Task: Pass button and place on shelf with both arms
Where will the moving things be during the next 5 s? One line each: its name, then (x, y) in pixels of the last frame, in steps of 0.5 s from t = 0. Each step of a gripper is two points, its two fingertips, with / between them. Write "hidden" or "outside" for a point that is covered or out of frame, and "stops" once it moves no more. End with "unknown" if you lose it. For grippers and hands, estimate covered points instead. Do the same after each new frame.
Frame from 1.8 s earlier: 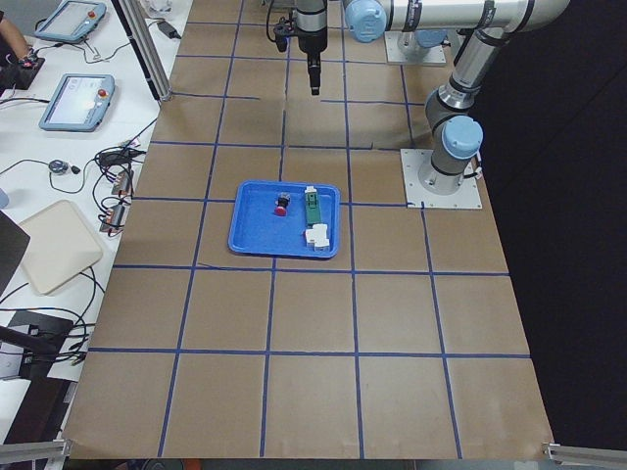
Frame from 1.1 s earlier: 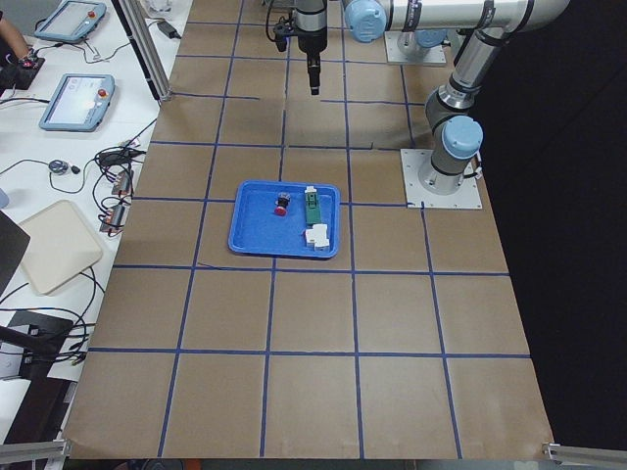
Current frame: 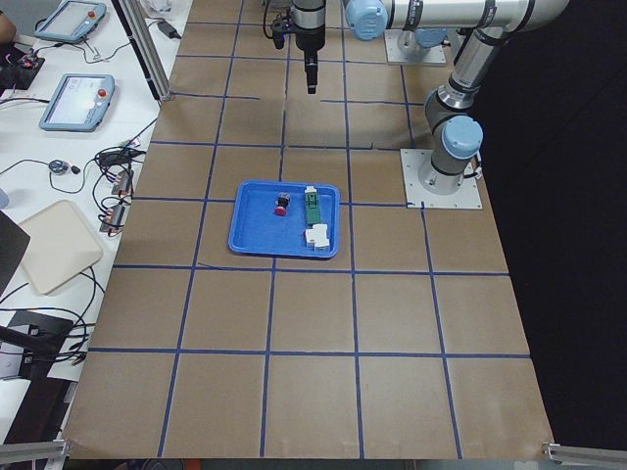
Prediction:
robot's left gripper: (312, 94)/(311, 75) (311, 105)/(307, 85) (304, 148)/(289, 125) (300, 185)/(276, 169) (288, 206)/(261, 195) (284, 206)/(257, 200) (286, 211)/(260, 206) (290, 213)/(264, 209) (292, 213)/(267, 210) (293, 213)/(269, 210) (289, 213)/(274, 211)

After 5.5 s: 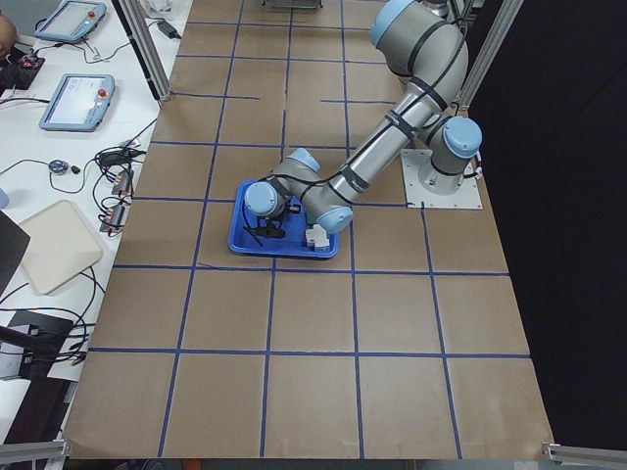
robot's left gripper: (290, 210)/(278, 209) (285, 202)/(273, 200) (276, 158)/(264, 156) (280, 98)/(269, 97) (290, 57)/(279, 57) (296, 37)/(285, 38) (302, 28)/(291, 29) (306, 23)/(295, 24) (306, 21)/(295, 22) stops

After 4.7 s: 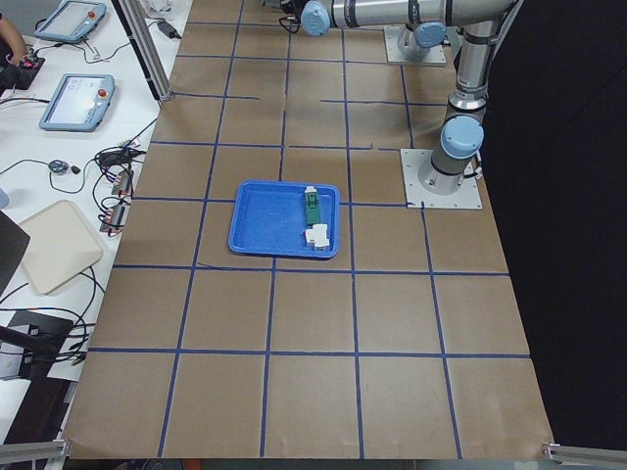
robot's left gripper: (306, 18)/(295, 19) (306, 17)/(295, 18) (306, 17)/(295, 18) (306, 16)/(295, 17) (307, 16)/(296, 17) (307, 16)/(296, 17) (307, 12)/(296, 14) (312, 8)/(288, 9) (296, 38)/(272, 32) (288, 86)/(265, 74) (295, 109)/(278, 91)
robot's right gripper: outside outside outside (315, 2)/(291, 3) (314, 5)/(292, 5) (307, 7)/(297, 7) (307, 7)/(296, 7) (306, 6)/(296, 6) outside outside outside

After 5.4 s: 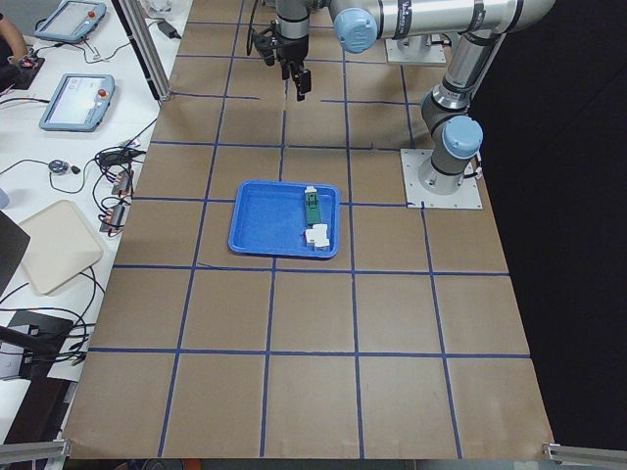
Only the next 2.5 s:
robot's left gripper: (303, 100)/(290, 80) (310, 97)/(307, 77) (312, 95)/(311, 75) (311, 95)/(311, 74) (313, 90)/(313, 69) (314, 88)/(315, 69)

